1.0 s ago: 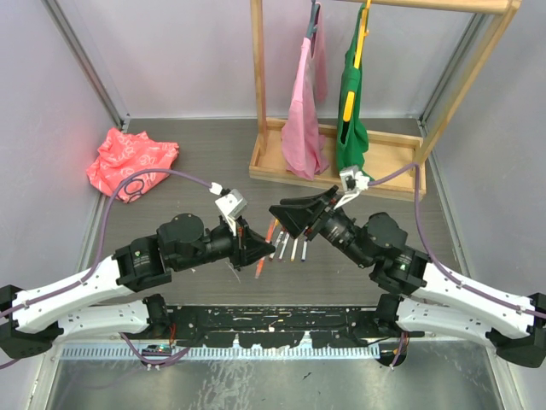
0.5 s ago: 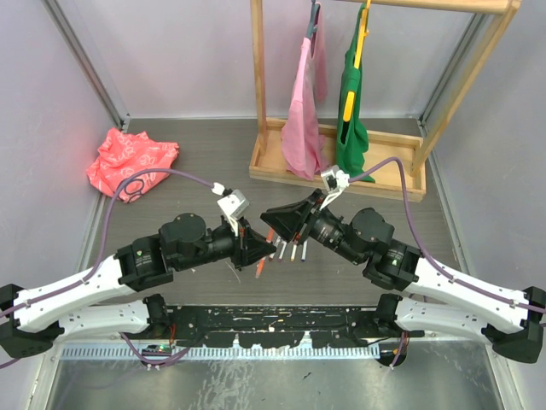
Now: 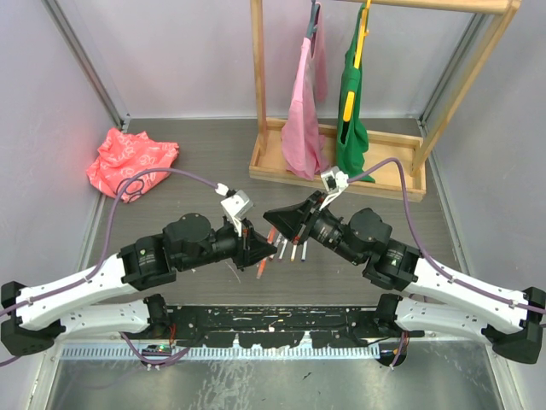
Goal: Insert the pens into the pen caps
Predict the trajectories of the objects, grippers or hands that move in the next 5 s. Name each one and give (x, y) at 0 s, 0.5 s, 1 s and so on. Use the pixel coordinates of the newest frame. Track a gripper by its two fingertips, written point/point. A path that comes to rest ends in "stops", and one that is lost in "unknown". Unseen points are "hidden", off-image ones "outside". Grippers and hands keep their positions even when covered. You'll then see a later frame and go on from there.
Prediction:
orange pen: (266, 250) (263, 253) (260, 256) (259, 255) (268, 239) (260, 236) (246, 237) (252, 231) (259, 232) stops
robot's left gripper: (273, 244)/(275, 246) (271, 247)/(273, 249) (262, 257)/(264, 259) (266, 249)/(268, 251) (277, 229)/(279, 231) (266, 232)/(268, 234) (248, 235)/(250, 236) (255, 226)/(257, 227) (260, 228)/(262, 228) (258, 227)/(264, 229) (251, 203)/(261, 206)
robot's right gripper: (265, 214)/(267, 212) (266, 222)/(267, 221) (260, 234)/(262, 234) (265, 223)/(267, 223) (269, 214)/(279, 210) (290, 213)/(304, 208) (290, 247)/(313, 242) (291, 257)/(313, 255) (295, 260)/(316, 259) (294, 261)/(316, 260) (294, 253)/(319, 251)

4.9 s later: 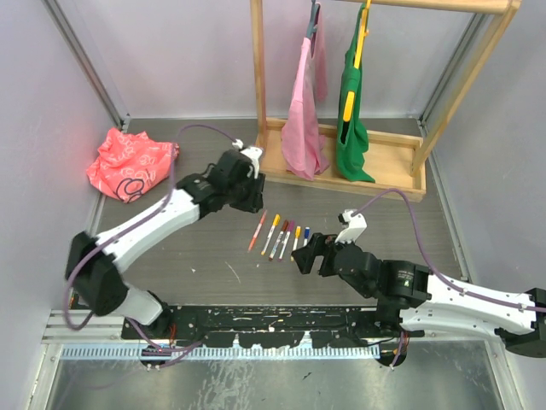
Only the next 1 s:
robot's left gripper: (251, 201)/(262, 205) (207, 209)/(224, 216) (175, 231)/(205, 237)
robot's right gripper: (293, 252)/(320, 250) (296, 241)/(326, 234) (296, 240)/(327, 229)

